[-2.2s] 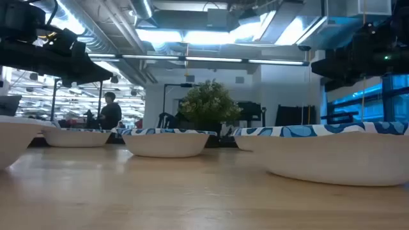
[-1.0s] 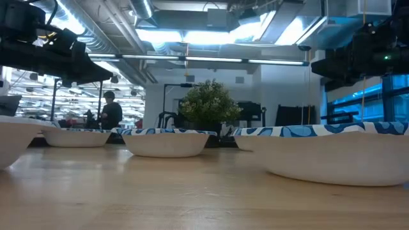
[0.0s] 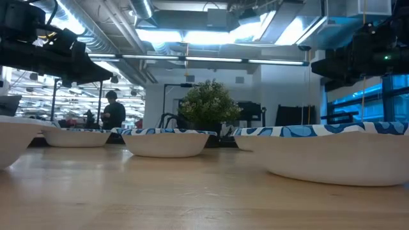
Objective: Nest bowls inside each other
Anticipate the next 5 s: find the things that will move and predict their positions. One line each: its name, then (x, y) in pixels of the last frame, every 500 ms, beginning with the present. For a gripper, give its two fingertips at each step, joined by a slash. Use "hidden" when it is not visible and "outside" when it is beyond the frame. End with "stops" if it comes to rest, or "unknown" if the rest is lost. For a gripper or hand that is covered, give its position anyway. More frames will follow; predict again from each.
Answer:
robot's right gripper: (311, 66)/(311, 71) (311, 62)/(312, 67) (311, 61)/(312, 67) (313, 50)/(313, 58) (309, 50)/(309, 57) (287, 57)/(289, 63) (270, 80)/(273, 85) (279, 102)/(284, 105) (287, 116)/(294, 119) (287, 136)/(294, 138) (287, 137)/(293, 138)

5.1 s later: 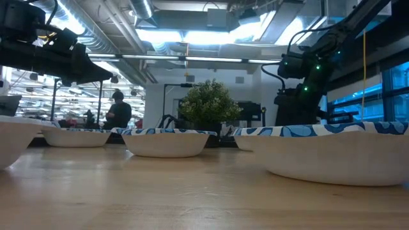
blue-patterned paper bowl: (268, 140) (268, 140) (268, 140) (267, 140) (266, 140) (266, 140) (264, 137) (258, 124) (252, 112) (236, 90) (210, 71)
robot's right gripper: (287, 137)/(293, 138) (286, 141)/(293, 143) (283, 144)/(288, 145) (284, 144)/(287, 145) (284, 144)/(287, 145) (282, 143)/(283, 143) (279, 139)/(280, 139) (268, 114)/(268, 114) (267, 110)/(267, 111) (246, 95)/(246, 95) (225, 83)/(225, 83)

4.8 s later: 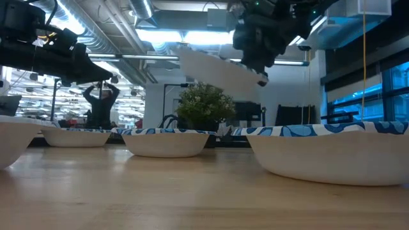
blue-patterned paper bowl: (219, 69) (197, 75) (171, 92) (167, 108) (170, 122) (169, 135) (167, 139) stops
robot's right gripper: (232, 82)/(232, 82) (214, 88)/(214, 88) (187, 99)/(187, 99) (190, 115)/(190, 115) (191, 115)/(192, 116) (189, 118)/(193, 122) (186, 107)/(189, 111) (203, 84)/(204, 89) (248, 67)/(249, 73) (290, 95)/(291, 101) (301, 90)/(304, 96)

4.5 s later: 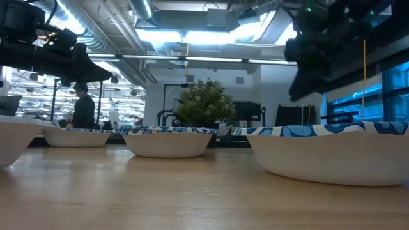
robot's right gripper: (290, 95)/(291, 101) (301, 90)/(304, 96) (318, 98)/(323, 104) (350, 118)/(358, 121) (358, 120)/(368, 124) (359, 116)/(366, 122) (355, 121)/(358, 127) (364, 129)/(363, 134) (377, 140)/(373, 143) (371, 145)/(368, 148) (366, 143)/(363, 146)

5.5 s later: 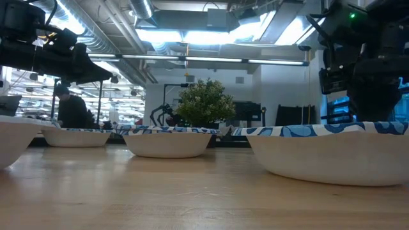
blue-patterned paper bowl: hidden hidden (292, 107) (234, 94) (195, 99) (179, 107) (171, 122) (169, 133) stops
robot's right gripper: (363, 144)/(363, 145) (341, 128)/(341, 128) (294, 93)/(294, 93) (233, 74)/(233, 74) (189, 86)/(189, 86) (173, 89)/(174, 90) (169, 83)/(172, 90) (211, 100)/(212, 106) (238, 73)/(238, 80) (287, 104)/(285, 111) (296, 120)/(293, 125)

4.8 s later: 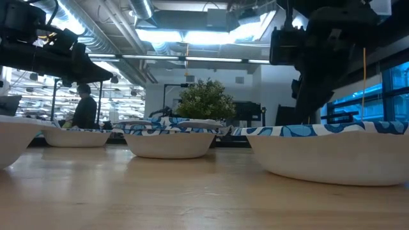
blue-patterned paper bowl: (336, 153) (336, 153) (336, 153) (333, 149) (307, 146) (267, 129) (226, 109) (185, 89) (177, 104) (173, 114) (177, 123)
robot's right gripper: (299, 117)/(296, 124) (294, 123)/(292, 127) (304, 139)/(302, 142) (302, 142)/(301, 143) (291, 133)/(291, 133) (264, 93)/(264, 93) (229, 74)/(229, 74) (200, 80)/(200, 80) (184, 98)/(184, 98) (185, 100)/(185, 100) (184, 128)/(184, 129)

